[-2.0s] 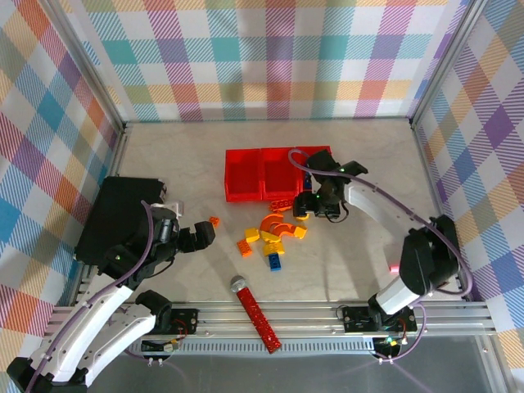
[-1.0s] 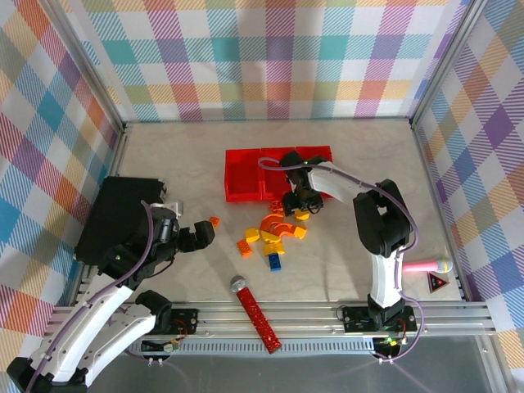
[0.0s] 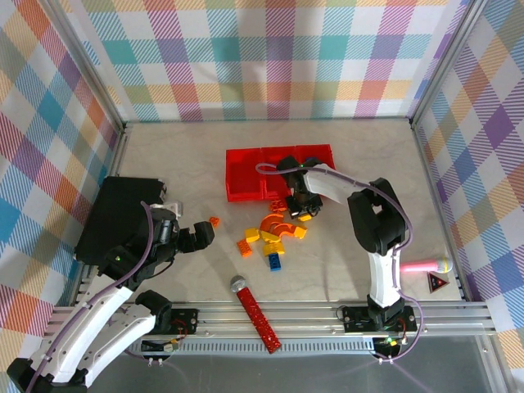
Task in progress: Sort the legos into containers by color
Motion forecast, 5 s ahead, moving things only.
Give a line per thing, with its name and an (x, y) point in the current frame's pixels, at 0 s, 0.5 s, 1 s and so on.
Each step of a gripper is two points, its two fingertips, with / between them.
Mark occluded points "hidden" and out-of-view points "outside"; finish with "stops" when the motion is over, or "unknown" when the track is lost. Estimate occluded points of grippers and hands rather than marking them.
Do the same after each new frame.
yellow lego brick: (304, 216) hidden (284, 170) (285, 172) (283, 176) (282, 180) (282, 180) (282, 180) (282, 180) hidden hidden
robot's right gripper: (298, 216)/(309, 212) (285, 174)/(297, 171) (278, 169)/(290, 166) (278, 174)/(289, 171) (276, 175)/(288, 172) (274, 176)/(288, 172) (282, 169)/(301, 165) (302, 211)/(324, 216) (296, 222)/(317, 229) (291, 226)/(310, 231) (293, 227)/(308, 231)

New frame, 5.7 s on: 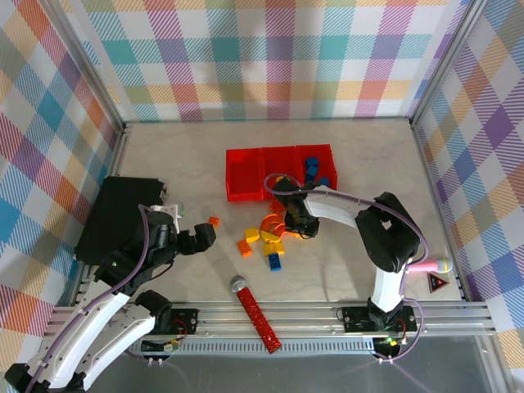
small yellow lego brick: (300, 233) (299, 231) hidden hidden (280, 179) (273, 186) stops
robot's right gripper: (295, 230)/(307, 232) (297, 230)/(307, 231) (287, 205)/(297, 205) (274, 173)/(284, 172) (275, 172)/(286, 171) (274, 172)/(286, 171) (287, 174)/(301, 175) (294, 214)/(309, 216) (295, 218)/(312, 220) (294, 211)/(306, 217) (290, 210)/(299, 217)

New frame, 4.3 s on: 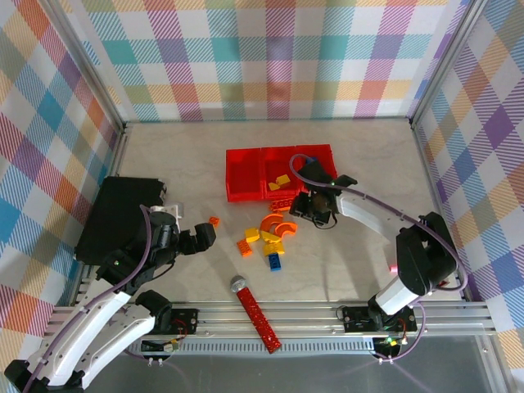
robot's left gripper: (183, 234)/(211, 229) (183, 236)/(211, 231) (200, 232)/(227, 232) (245, 213)/(262, 236) (274, 213)/(277, 232) (288, 204)/(290, 221) (289, 204)/(293, 217) (289, 199)/(293, 211) (289, 202)/(292, 210) (291, 205)/(292, 208) (295, 211)/(295, 211)
robot's right gripper: (296, 213)/(309, 218) (290, 212)/(299, 219) (300, 193)/(312, 200) (325, 189)/(342, 194) (342, 197)/(362, 202) (349, 204)/(368, 209) (350, 208)/(369, 213) stops

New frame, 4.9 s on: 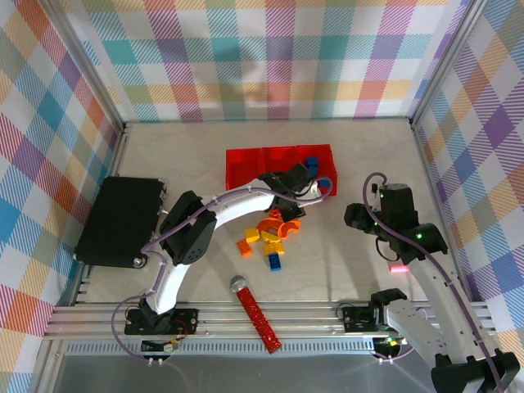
long red-orange lego piece: (285, 210) (285, 210) (286, 209) (286, 209) (286, 210) (287, 210) (287, 211) (289, 204) (268, 176) (247, 162) (247, 168)
robot's left gripper: (295, 210)/(295, 210) (288, 205)/(293, 218) (282, 200)/(287, 214) (281, 199)/(287, 213) (280, 201)/(286, 215) (281, 202)/(286, 216) (284, 209)/(287, 217) (291, 202)/(294, 209) (263, 161)/(270, 166) (240, 154)/(247, 157) (240, 157)/(248, 159)

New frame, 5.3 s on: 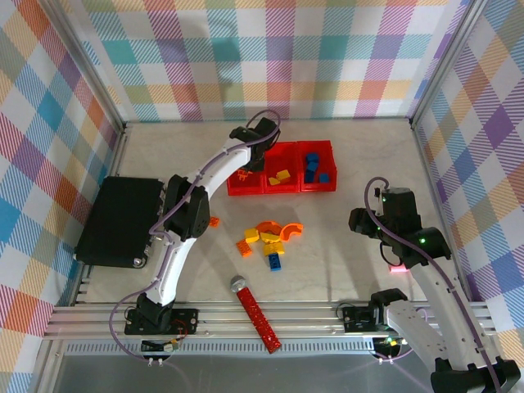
robot's left gripper: (239, 163)/(247, 165) (236, 175)/(248, 177) (237, 162)/(252, 164) (212, 135)/(245, 139) (194, 172)/(225, 180) (197, 217)/(224, 220) (202, 229)/(227, 233) (204, 230)/(227, 232) (204, 228)/(226, 230) (204, 214)/(224, 217) (205, 218)/(222, 220)
robot's right gripper: (356, 217)/(376, 220) (356, 216)/(376, 220) (356, 216)/(376, 220) (355, 217)/(376, 221) (349, 214)/(369, 219) (346, 212)/(365, 218) (346, 212)/(365, 218) stops

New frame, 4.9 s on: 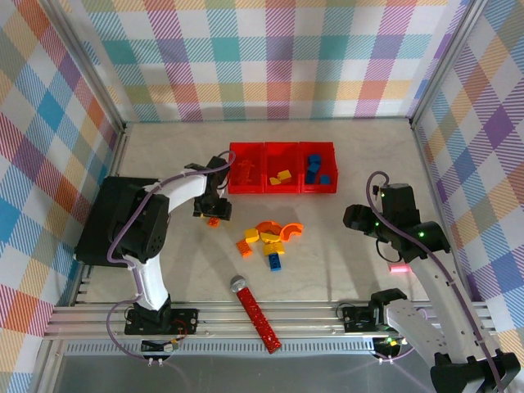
small orange lego brick: (214, 222) (213, 222) (213, 222) (212, 222) hidden hidden (251, 179) (255, 181) stops
robot's left gripper: (205, 216)/(223, 219) (206, 220)/(221, 222) (208, 222)/(218, 224) (208, 222)/(216, 224) (229, 188)/(236, 188) (246, 175)/(253, 175) (242, 170)/(254, 170) (235, 166)/(253, 167) (204, 201)/(227, 202) (205, 235)/(229, 229) (219, 241)/(244, 233)
robot's right gripper: (349, 215)/(368, 221) (349, 215)/(368, 221) (349, 216)/(369, 221) (350, 216)/(369, 221) (349, 215)/(368, 221) (348, 220)/(367, 226) (348, 221)/(368, 227) (347, 222)/(366, 228) (335, 221)/(354, 227) (330, 222)/(348, 229) (334, 224)/(352, 232)

